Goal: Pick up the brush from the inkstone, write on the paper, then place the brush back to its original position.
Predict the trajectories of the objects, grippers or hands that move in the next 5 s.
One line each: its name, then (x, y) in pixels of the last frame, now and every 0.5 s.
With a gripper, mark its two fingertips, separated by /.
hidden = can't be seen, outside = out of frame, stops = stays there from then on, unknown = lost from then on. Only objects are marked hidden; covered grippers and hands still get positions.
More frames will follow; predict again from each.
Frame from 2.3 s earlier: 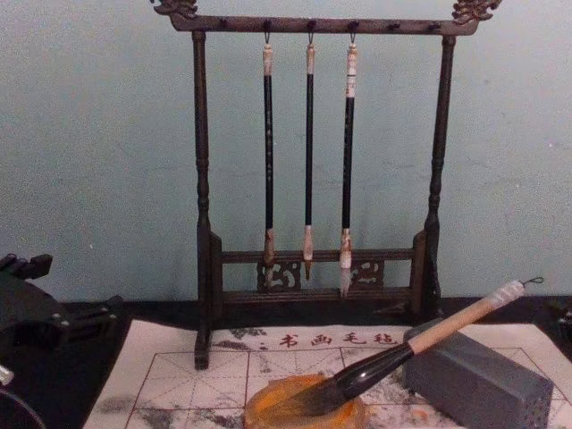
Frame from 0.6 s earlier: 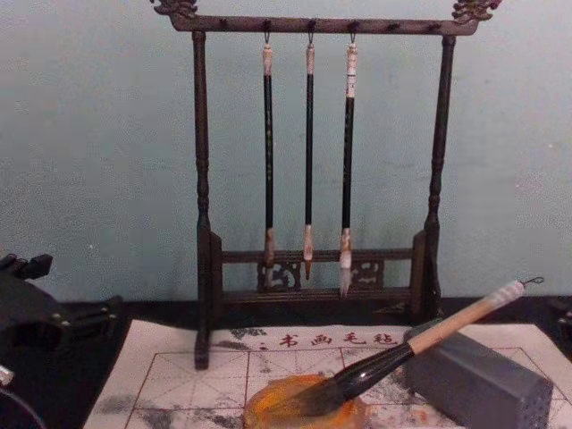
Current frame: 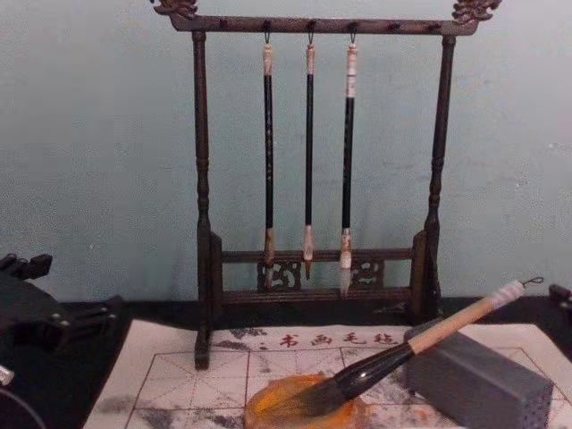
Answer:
right gripper: (553, 292)/(570, 345) (549, 272)/(570, 327) (521, 280)/(550, 332) (494, 277)/(524, 329) (475, 266)/(500, 320) (467, 267)/(488, 323) (464, 270)/(484, 327) (464, 271)/(484, 329) (464, 270)/(485, 328) (465, 272)/(485, 327) (467, 279)/(484, 321)

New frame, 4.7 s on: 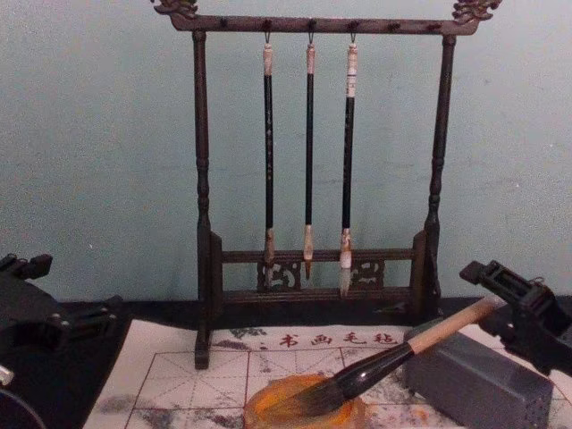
large calligraphy brush with wooden handle: (397, 354) (397, 354) (397, 353) (398, 346) (400, 338) (402, 331) (404, 334) (407, 337) (435, 367) (473, 397) (501, 413)
right gripper: (465, 273)/(484, 326) (469, 283)/(484, 318) (474, 291)/(484, 314) (477, 286)/(486, 307) (479, 277)/(488, 299) (482, 269)/(492, 291) (487, 261)/(498, 283) (492, 253)/(504, 276) (516, 263)/(527, 286) (547, 281)/(558, 304) (562, 298)/(568, 320)

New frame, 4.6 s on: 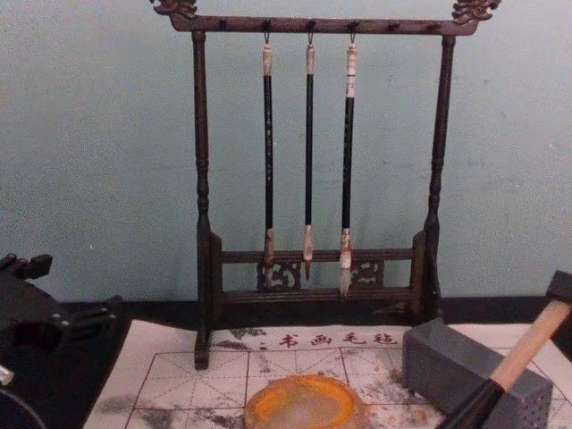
large calligraphy brush with wooden handle: (481, 402) (507, 416) (526, 427) (522, 427) (517, 427) (514, 427) (519, 427) (520, 427) (521, 427) (515, 420) (496, 396)
right gripper: (553, 285)/(564, 307) (564, 301)/(568, 323) (570, 316)/(570, 338) (563, 326)/(569, 346) (555, 336)/(566, 356) (547, 348)/(558, 368) (549, 356)/(560, 375) (557, 346)/(566, 365) (566, 331)/(570, 351) (569, 313)/(570, 334) (562, 290)/(568, 312)

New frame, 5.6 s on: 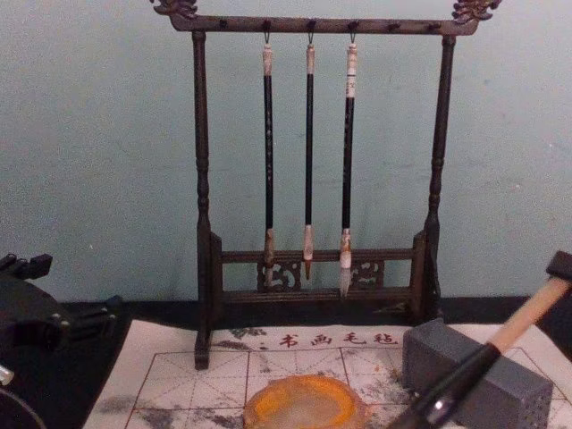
large calligraphy brush with wooden handle: (475, 367) (445, 354) (416, 341) (391, 333) (389, 344) (391, 349) stops
right gripper: (553, 264)/(564, 286) (522, 264)/(533, 286) (490, 264)/(501, 286) (463, 266)/(475, 288) (461, 278)/(472, 299) (464, 285)/(475, 306) (467, 288)/(478, 310) (468, 290)/(478, 313) (467, 290)/(479, 316) (463, 281)/(480, 323) (459, 271)/(480, 330)

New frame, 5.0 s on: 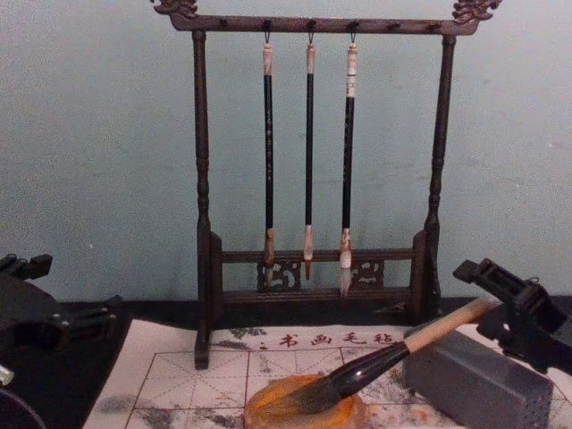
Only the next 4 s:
right gripper: (459, 271)/(480, 330) (476, 259)/(500, 317) outside outside outside outside outside outside outside

